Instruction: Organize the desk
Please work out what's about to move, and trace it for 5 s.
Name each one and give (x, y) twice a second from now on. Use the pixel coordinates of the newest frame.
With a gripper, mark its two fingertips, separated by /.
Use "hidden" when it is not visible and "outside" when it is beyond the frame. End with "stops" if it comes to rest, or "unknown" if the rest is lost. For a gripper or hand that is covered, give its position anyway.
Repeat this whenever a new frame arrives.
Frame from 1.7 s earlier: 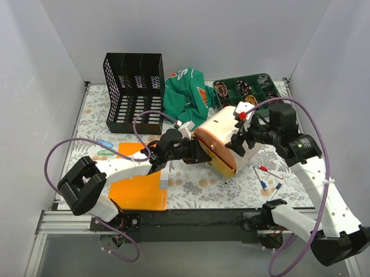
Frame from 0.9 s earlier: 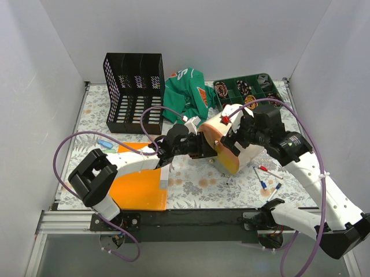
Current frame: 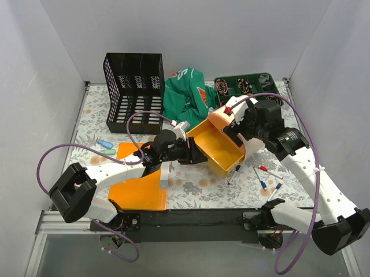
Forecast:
robot's left gripper: (202, 159)/(207, 159) (202, 158)/(213, 159) (199, 153)/(209, 155) (195, 155)/(197, 155) (197, 145)/(200, 145) (202, 144)/(205, 144) (192, 140)/(198, 141) (134, 139)/(153, 132) (109, 147)/(116, 136) (102, 145)/(107, 136) (102, 146)/(106, 138)
robot's right gripper: (230, 134)/(243, 117) (231, 139)/(244, 121) (237, 136)/(251, 117) (238, 137)/(252, 119) (239, 137)/(252, 119) (239, 138)/(253, 120) (239, 138)/(252, 120) (234, 130)/(245, 111) (232, 133)/(242, 116) stops

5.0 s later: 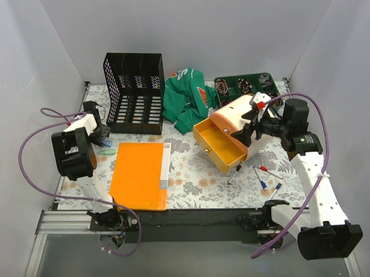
light blue highlighter: (105, 144) (105, 143) (109, 134) (169, 131) (205, 136) (219, 139) (223, 145) stops
robot's left gripper: (102, 146)/(106, 138) (102, 145)/(105, 141) (106, 135)/(108, 131) (166, 131)/(169, 129) (205, 136)/(208, 134) (213, 134)/(220, 130) (176, 124)/(190, 119) (123, 141)/(137, 128) (110, 157)/(117, 140) (106, 157)/(109, 144) (106, 153)/(109, 143)

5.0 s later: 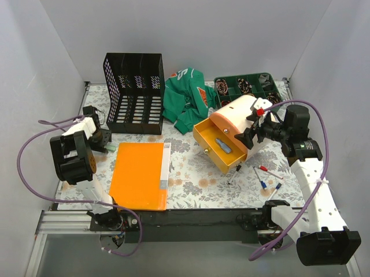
yellow drawer: (220, 145) (220, 145) (220, 145) (220, 145) (220, 145) (220, 145) (220, 145) (220, 145) (220, 145) (221, 145) (228, 142)
light blue highlighter: (223, 145) (223, 145) (223, 145) (223, 145) (226, 144) (228, 142) (229, 141) (230, 141) (230, 141) (230, 141) hidden
light green highlighter: (108, 148) (108, 148) (115, 144) (164, 137) (188, 141) (212, 146) (218, 147) (218, 147) (218, 147) (220, 146) (231, 141)
robot's left gripper: (106, 152)/(109, 143) (107, 151)/(108, 147) (113, 146)/(115, 142) (162, 137)/(163, 134) (204, 136)/(206, 133) (212, 137)/(219, 127) (204, 130)/(214, 125) (183, 153)/(194, 153) (189, 154)/(199, 151) (200, 152)/(205, 151) (216, 143)/(221, 142)
robot's right gripper: (234, 135)/(246, 118) (235, 134)/(247, 117) (236, 134)/(248, 117) (236, 134)/(248, 117) (236, 134)/(248, 117) (236, 134)/(248, 117) (235, 138)/(246, 120) (232, 135)/(242, 119) (230, 129)/(242, 114) (231, 126)/(241, 114) (230, 124)/(236, 116)

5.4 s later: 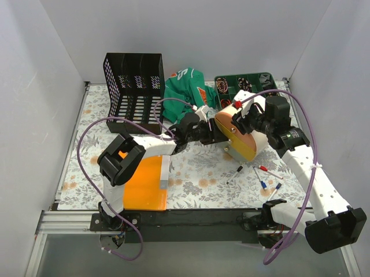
grey-green drawer: (231, 149) (231, 149) (231, 149) (230, 150) (227, 151) (225, 152) (223, 153) stops
robot's left gripper: (222, 140)/(228, 139) (212, 146)/(219, 146) (218, 151)/(224, 150) (224, 151)/(229, 149) (227, 150)/(229, 149) (214, 162)/(216, 162) (208, 159)/(218, 159) (181, 138)/(196, 143) (156, 140)/(175, 149) (152, 142)/(171, 151) (149, 141)/(169, 149)
robot's right gripper: (231, 122)/(237, 114) (231, 122)/(238, 114) (233, 122)/(239, 114) (233, 122)/(239, 114) (233, 122)/(239, 114) (233, 122)/(239, 114) (232, 127)/(244, 113) (255, 136)/(273, 122) (276, 143)/(298, 136) (288, 149)/(299, 149) (282, 139)/(289, 140)

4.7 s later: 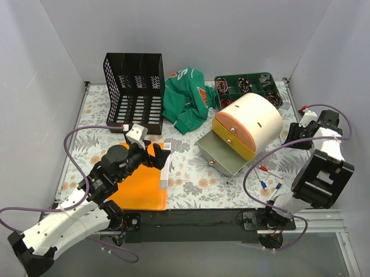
black-capped white marker: (280, 137) (282, 136) (283, 137) (288, 141) (264, 123) (236, 118) (222, 146) (224, 152) stops
robot's left gripper: (151, 141)/(170, 150) (149, 141)/(168, 149) (147, 140)/(167, 148) (146, 140)/(166, 147) (146, 140)/(166, 147) (144, 140)/(165, 146) (143, 140)/(164, 145) (144, 140)/(165, 146) (163, 150)/(178, 162) (173, 160)/(184, 172) (170, 158)/(182, 170)
robot's right gripper: (284, 145)/(292, 146) (281, 134)/(288, 135) (282, 137)/(286, 137) (289, 145)/(289, 145) (308, 101)/(308, 101) (235, 127)/(235, 127) (227, 147)/(227, 147) (228, 152)/(231, 146) (232, 168)/(235, 153) (239, 196)/(234, 185) (232, 191)/(227, 184)

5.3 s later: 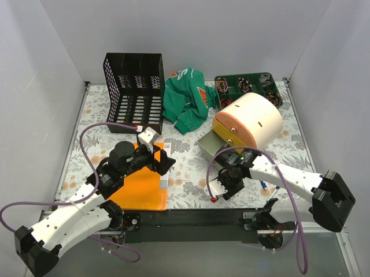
robot's right gripper: (231, 192)/(225, 184) (231, 185)/(224, 178) (232, 186)/(228, 181) (227, 187)/(226, 186) (202, 188)/(201, 187) (201, 162)/(200, 161) (217, 159)/(217, 155) (227, 153)/(229, 144) (249, 156)/(256, 146) (259, 167)/(270, 154) (265, 175)/(274, 161)

